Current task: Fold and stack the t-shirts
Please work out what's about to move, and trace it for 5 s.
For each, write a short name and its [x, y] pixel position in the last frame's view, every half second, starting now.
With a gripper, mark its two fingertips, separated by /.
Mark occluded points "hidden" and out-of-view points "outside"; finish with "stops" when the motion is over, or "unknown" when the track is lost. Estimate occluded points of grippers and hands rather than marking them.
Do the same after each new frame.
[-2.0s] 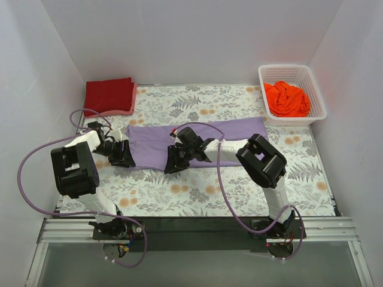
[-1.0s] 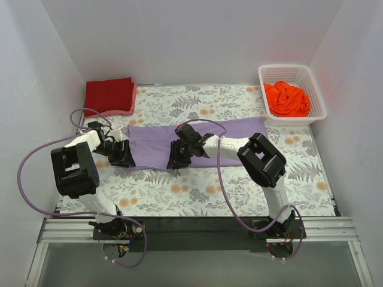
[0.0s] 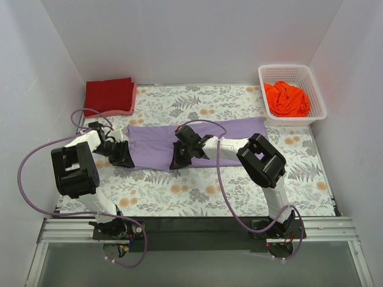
robot's left gripper: [131, 166]/[135, 166] [133, 166]/[134, 166] [132, 162]/[133, 162] [129, 162]/[133, 162] [132, 164]/[135, 164] [134, 163]/[134, 163] [133, 140]/[134, 140] [135, 132]/[135, 131] [139, 126]/[139, 126] [141, 122]/[142, 122] [140, 130]/[140, 130]
robot's right gripper: [171, 168]/[171, 168] [171, 168]/[171, 168] [172, 168]/[172, 168] [172, 168]/[172, 168] [172, 168]/[172, 168] [173, 168]/[173, 168] [175, 155]/[175, 155] [176, 144]/[176, 144] [177, 141]/[177, 141] [176, 142]/[176, 142] [176, 151]/[176, 151]

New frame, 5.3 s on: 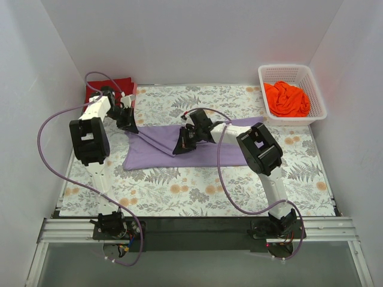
purple t-shirt: [199, 145] [199, 145] [199, 145] [198, 144] [198, 143] [200, 148] [209, 146] [215, 138] [211, 142] [202, 149] [194, 155]
robot's left gripper: [138, 133]/[138, 132] [131, 132]/[134, 131] [146, 128]/[148, 128] [148, 133]/[150, 133] [148, 134]/[150, 134] [147, 150]/[148, 150] [160, 124]/[161, 124] [160, 106]/[162, 106] [163, 114]/[165, 114] [169, 126]/[171, 126] [172, 133]/[174, 133]
robot's right gripper: [174, 153]/[174, 153] [170, 154]/[176, 155] [188, 140]/[190, 140] [236, 131]/[239, 130] [247, 126]/[249, 124] [258, 145]/[260, 144] [264, 163]/[265, 161] [259, 163]/[260, 162] [244, 185]/[244, 183] [193, 209]/[193, 207] [208, 146]/[209, 145]

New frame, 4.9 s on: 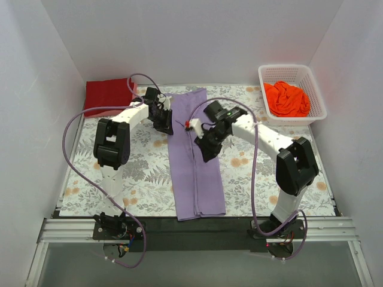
purple t-shirt: [194, 155] [192, 151] [191, 149] [192, 147] [193, 143] stops
robot's left gripper: [172, 134]/[174, 134] [175, 124]/[176, 124] [174, 127]/[176, 127] [174, 129]/[176, 129] [175, 123]/[177, 123] [169, 108]/[182, 110] [162, 102]/[174, 117] [169, 186]/[171, 201] [171, 187]/[172, 199] stops
robot's right gripper: [203, 162]/[204, 160] [208, 134]/[209, 133] [206, 126]/[207, 125] [208, 125]/[208, 125] [208, 120]/[208, 119] [202, 110]/[213, 101] [212, 112]/[221, 92] [219, 198]/[216, 184] [218, 204]/[215, 193] [213, 199]/[212, 189] [214, 199]/[213, 191]

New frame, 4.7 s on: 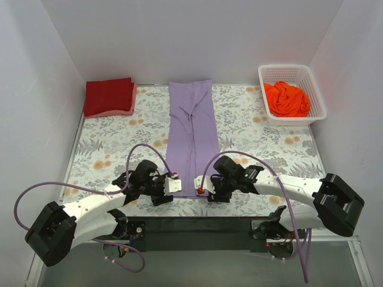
purple t-shirt: [193, 141] [193, 141] [192, 141] [191, 142] [191, 134] [191, 126] [191, 121] stops
robot's left gripper: [171, 188]/[172, 201] [173, 192]/[173, 201] [174, 193]/[174, 194] [174, 192]/[174, 193] [174, 159]/[174, 160] [175, 132]/[175, 133] [174, 122]/[174, 123] [174, 117]/[174, 118] [170, 111]/[173, 118] [166, 105]/[172, 111] [185, 144]/[189, 141]
robot's right gripper: [214, 201]/[212, 191] [213, 197]/[212, 191] [210, 192]/[210, 192] [213, 193]/[213, 193] [211, 165]/[211, 165] [208, 136]/[208, 136] [206, 124]/[206, 124] [205, 117]/[205, 117] [207, 118]/[207, 115] [206, 110]/[208, 104] [197, 142]/[199, 141]

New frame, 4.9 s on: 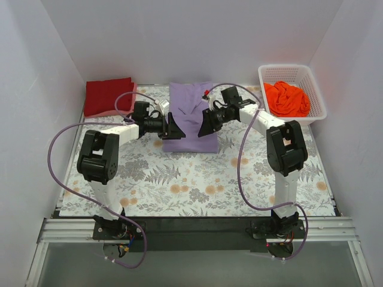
purple t-shirt: [191, 119] [190, 120] [189, 121] [189, 121] [189, 121] [189, 121] [189, 121] [190, 115] [190, 135] [190, 158] [190, 157]
robot's left gripper: [181, 138]/[186, 136] [179, 155]/[182, 150] [169, 147]/[173, 147] [164, 144]/[167, 153] [169, 150]/[170, 159] [169, 152]/[169, 153] [169, 151]/[169, 152] [169, 136]/[169, 137] [168, 150]/[168, 151] [167, 155]/[168, 157] [170, 131]/[170, 132]
robot's right gripper: [198, 135]/[200, 134] [205, 154]/[207, 155] [212, 146]/[214, 145] [208, 152]/[209, 147] [210, 154]/[211, 148] [211, 158]/[211, 152] [208, 155]/[209, 153] [210, 136]/[210, 136] [216, 152]/[216, 152] [217, 157]/[217, 157] [214, 134]/[214, 134]

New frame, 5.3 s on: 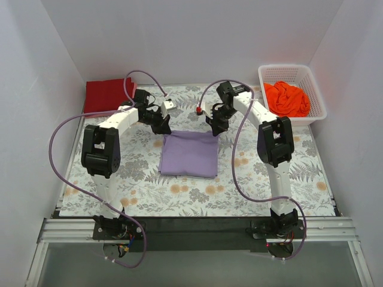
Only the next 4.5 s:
robot's left gripper: [171, 132]/[171, 133] [162, 120]/[166, 124] [179, 159]/[183, 159] [178, 170]/[182, 166] [161, 151]/[164, 147] [138, 148]/[143, 140] [135, 152]/[142, 142] [136, 153]/[142, 143] [138, 156]/[144, 146] [152, 156]/[159, 144]
robot's right gripper: [214, 135]/[214, 135] [219, 123]/[221, 118] [204, 160]/[207, 158] [205, 169]/[207, 170] [211, 156]/[214, 155] [180, 160]/[183, 155] [170, 171]/[172, 165] [166, 175]/[168, 169] [168, 171]/[168, 171] [166, 164]/[166, 164]

